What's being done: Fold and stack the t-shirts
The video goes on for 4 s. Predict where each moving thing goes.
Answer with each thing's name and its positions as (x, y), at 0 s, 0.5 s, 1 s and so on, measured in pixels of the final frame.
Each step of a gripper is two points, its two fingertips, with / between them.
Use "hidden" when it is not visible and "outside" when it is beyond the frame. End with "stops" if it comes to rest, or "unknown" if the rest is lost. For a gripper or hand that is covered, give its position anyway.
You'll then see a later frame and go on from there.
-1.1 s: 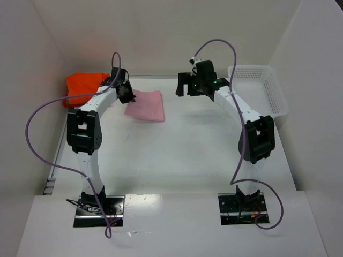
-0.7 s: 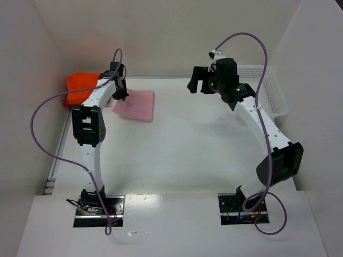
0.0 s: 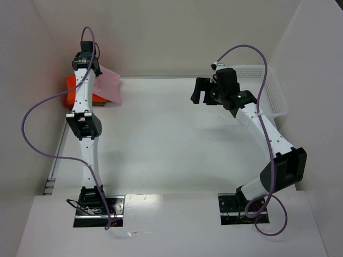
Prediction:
folded pink t-shirt: (104, 85) (97, 83) (90, 80) (87, 80) (86, 83) stops
robot's left gripper: (94, 76)/(94, 76) (82, 79)/(82, 79) (74, 75)/(74, 75) (69, 72)/(69, 72) (59, 76)/(75, 70) (72, 72)/(88, 67) (74, 60)/(96, 55) (82, 113)/(102, 108) (90, 111)/(109, 107)
robot's right gripper: (192, 98)/(208, 99) (192, 98)/(209, 99) (191, 98)/(208, 100) (190, 100)/(207, 102) (190, 100)/(206, 102) (192, 101)/(208, 103) (215, 82)/(233, 88) (220, 79)/(237, 86) (222, 92)/(239, 98)

